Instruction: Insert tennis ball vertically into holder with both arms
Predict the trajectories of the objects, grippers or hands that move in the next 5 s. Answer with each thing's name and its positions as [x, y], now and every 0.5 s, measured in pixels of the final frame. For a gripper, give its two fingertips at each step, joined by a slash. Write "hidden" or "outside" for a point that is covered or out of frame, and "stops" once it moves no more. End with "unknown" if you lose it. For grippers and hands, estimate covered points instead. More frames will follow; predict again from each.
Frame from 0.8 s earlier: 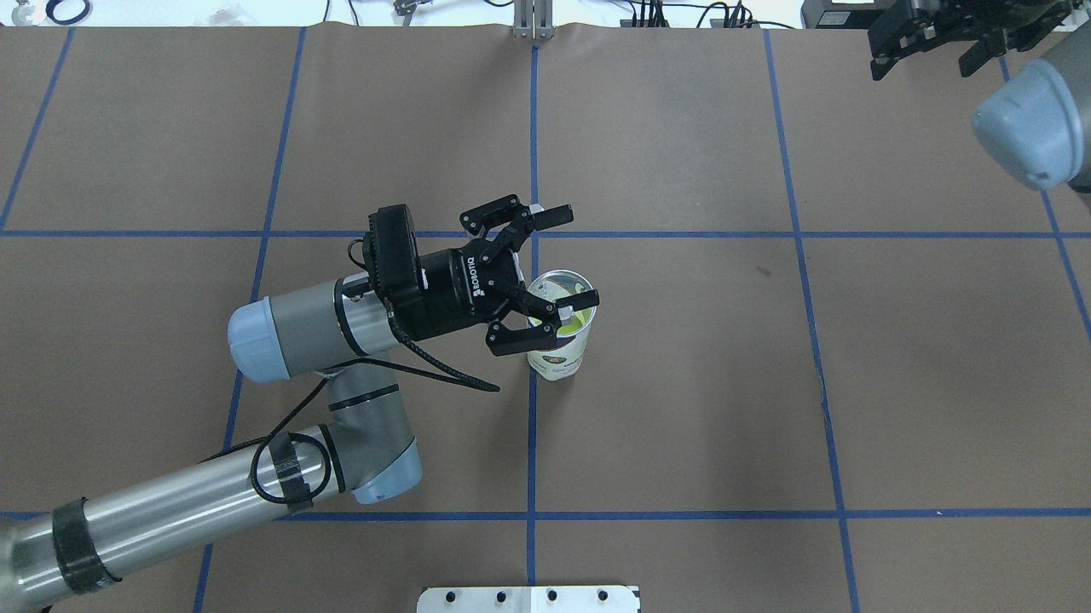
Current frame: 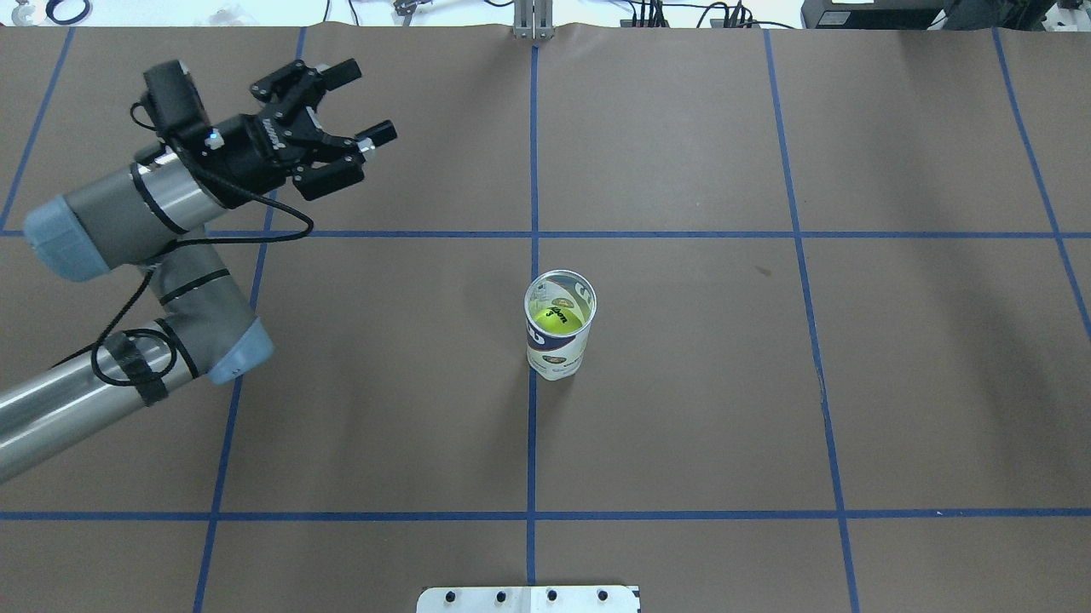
robot's left gripper: [360, 70]/[395, 127] [152, 3]/[210, 38] outside/[146, 17] [3, 11]/[71, 41] outside outside outside outside outside outside outside

